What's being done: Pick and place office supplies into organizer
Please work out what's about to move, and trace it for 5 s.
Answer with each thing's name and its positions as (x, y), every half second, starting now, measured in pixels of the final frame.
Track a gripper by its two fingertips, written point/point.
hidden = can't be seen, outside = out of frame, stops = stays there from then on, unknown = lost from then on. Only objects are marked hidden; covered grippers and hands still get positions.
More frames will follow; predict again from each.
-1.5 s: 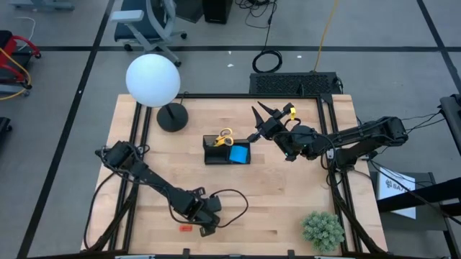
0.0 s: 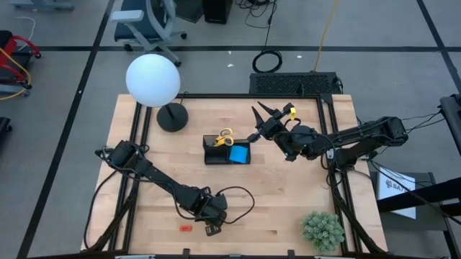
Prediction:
robot's left gripper: (215, 211)/(217, 216) (214, 211)/(216, 216) (209, 204)/(211, 210) (208, 204)/(208, 210) (211, 199)/(212, 205) (207, 203)/(207, 208) stops

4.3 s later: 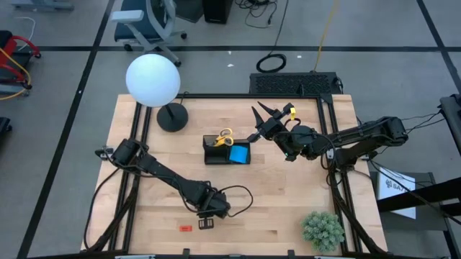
robot's left gripper: (208, 205)/(209, 211) (209, 206)/(209, 211) (209, 205)/(210, 211) (210, 206)/(210, 209) (212, 201)/(212, 203) (211, 196)/(211, 198) (213, 185)/(214, 187) (218, 167)/(219, 168) (217, 156)/(218, 158) (217, 149)/(217, 152) (216, 147)/(217, 150)

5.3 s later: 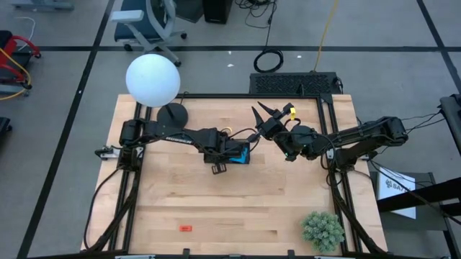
robot's left gripper: (216, 149)/(217, 153) (213, 149)/(215, 155) (208, 159)/(209, 167) (203, 179)/(205, 186) (200, 196)/(202, 204) (193, 213)/(192, 222) (190, 225)/(190, 233) (188, 221)/(188, 230) (184, 221)/(184, 230) (186, 223)/(186, 231) (190, 228)/(189, 236)

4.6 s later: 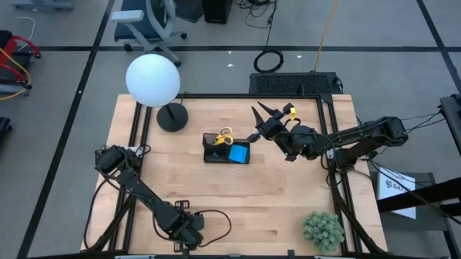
robot's left gripper: (186, 223)/(186, 232) (189, 227)/(189, 235) (188, 226)/(188, 235) (188, 226)/(188, 234) (188, 228)/(188, 230) (188, 228)/(188, 230) (188, 229)/(188, 231) (188, 229)/(188, 229) (190, 229)/(190, 229) (196, 219)/(196, 219) (204, 202)/(204, 202)

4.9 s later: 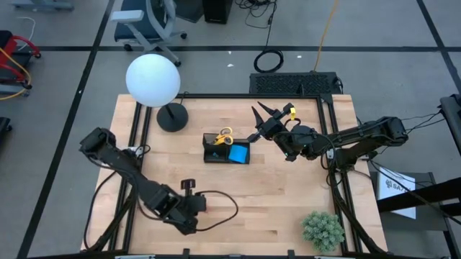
small red eraser: (202, 209) (207, 203) (211, 198) (214, 197) (216, 197) (218, 197) hidden hidden hidden hidden hidden
robot's left gripper: (202, 207)/(202, 207) (207, 198)/(207, 198) (208, 195)/(206, 199) (205, 196)/(198, 201) (212, 196)/(203, 198) (216, 194)/(208, 197) (217, 197)/(209, 199) (218, 196)/(210, 198) (217, 198)/(209, 199) (212, 199)/(208, 200) (211, 199)/(208, 200)

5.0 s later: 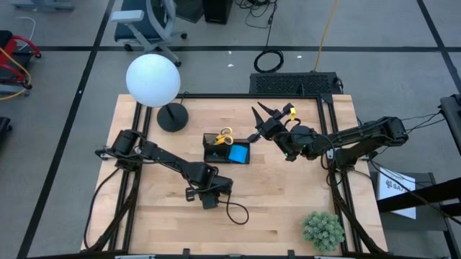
robot's left gripper: (211, 199)/(208, 200) (214, 199)/(211, 200) (219, 189)/(216, 190) (225, 181)/(223, 182) (228, 167)/(226, 169) (221, 156)/(219, 159) (220, 151)/(219, 153) (217, 148)/(216, 150) (217, 151)/(216, 154) stops

